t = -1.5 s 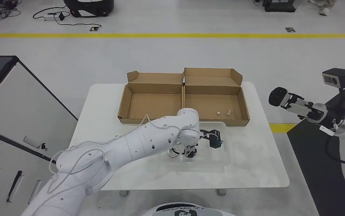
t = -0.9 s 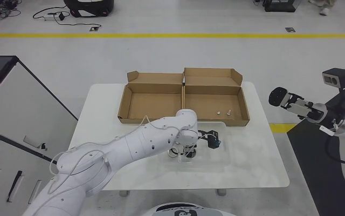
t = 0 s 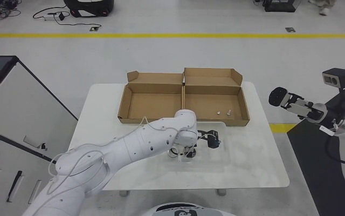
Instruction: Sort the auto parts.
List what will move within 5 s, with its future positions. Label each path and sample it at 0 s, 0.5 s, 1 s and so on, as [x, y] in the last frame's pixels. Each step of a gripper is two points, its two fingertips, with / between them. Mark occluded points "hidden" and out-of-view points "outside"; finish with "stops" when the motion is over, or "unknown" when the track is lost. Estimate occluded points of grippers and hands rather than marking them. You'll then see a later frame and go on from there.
metal flange with bolt holes: [190, 153] [191, 151] [191, 149] [190, 145] [185, 140] [180, 135] [180, 131] [180, 128] [176, 127] [169, 129] [164, 130]
robot's left gripper: [190, 144]/[190, 157] [190, 144]/[191, 157] [189, 148]/[189, 152] [193, 142]/[193, 146] [188, 137]/[187, 141] [181, 131]/[180, 135] [183, 133]/[182, 139] [182, 126]/[181, 132] [174, 120]/[172, 126] [168, 122]/[167, 130] [157, 126]/[156, 135]

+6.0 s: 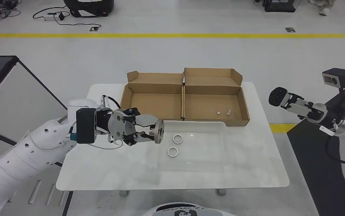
metal flange with bolt holes: [158, 131] [144, 133] [130, 135] [115, 135] [101, 129] [86, 124] [79, 122] [84, 124] [89, 125] [94, 122] [100, 119]
robot's left gripper: [157, 126]/[156, 135] [153, 127]/[153, 137] [128, 123]/[130, 135] [116, 126]/[119, 138] [131, 112]/[133, 123] [92, 112]/[95, 125] [88, 111]/[91, 124] [113, 115]/[115, 126] [83, 120]/[86, 134] stops

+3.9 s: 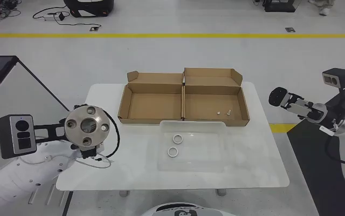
metal flange with bolt holes: [87, 126] [93, 123] [99, 120] [110, 114] [139, 99] [168, 84] [190, 73] [183, 81] [175, 93] [173, 100] [170, 105]
robot's left gripper: [84, 118]/[86, 132] [83, 121]/[86, 135] [83, 121]/[86, 135] [116, 103]/[119, 116] [172, 89]/[173, 99] [187, 69]/[188, 76] [189, 68]/[190, 74] [181, 78]/[182, 83] [175, 91]/[176, 95] [174, 98]/[174, 102] [170, 102]/[171, 105]

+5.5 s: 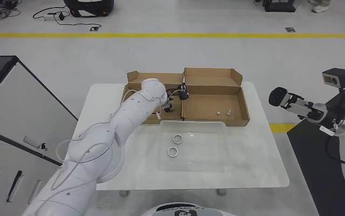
robot's left gripper: [168, 99]/[170, 111] [163, 82]/[169, 107] [173, 73]/[174, 101] [183, 83]/[179, 113] [184, 103]/[179, 136] [185, 106]/[180, 140] [185, 113]/[181, 147] [188, 118]/[183, 152] [185, 125]/[181, 152] [179, 133]/[176, 150] [176, 138]/[174, 153]

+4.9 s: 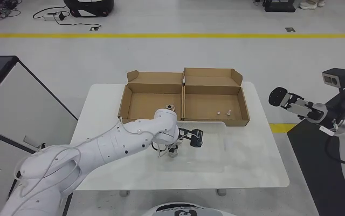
silver metal ring: [172, 152] [172, 152] [172, 152] [173, 152] [173, 151] [177, 144] [178, 133] [175, 124] [171, 114] [151, 108] [132, 113]
robot's left gripper: [177, 137]/[174, 152] [175, 141]/[173, 154] [175, 143]/[173, 153] [174, 143]/[173, 150] [174, 144]/[173, 151] [178, 139]/[178, 139] [182, 123]/[182, 124] [186, 116]/[186, 116] [176, 108]/[176, 109] [153, 97]/[153, 98] [127, 90]/[127, 91]

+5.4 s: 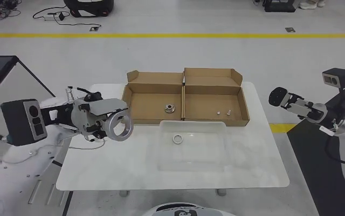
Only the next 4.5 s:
silver metal ring: [119, 126] [121, 131] [120, 127] [115, 125] [110, 123] [97, 124] [111, 117] [89, 112] [81, 114] [84, 120]
robot's left gripper: [120, 112]/[120, 114] [121, 120]/[121, 121] [123, 117]/[124, 118] [123, 117]/[124, 118] [109, 109]/[109, 110] [94, 110]/[94, 111] [114, 105]/[114, 106] [74, 95]/[74, 96] [112, 105]/[112, 106] [94, 109]/[94, 110]

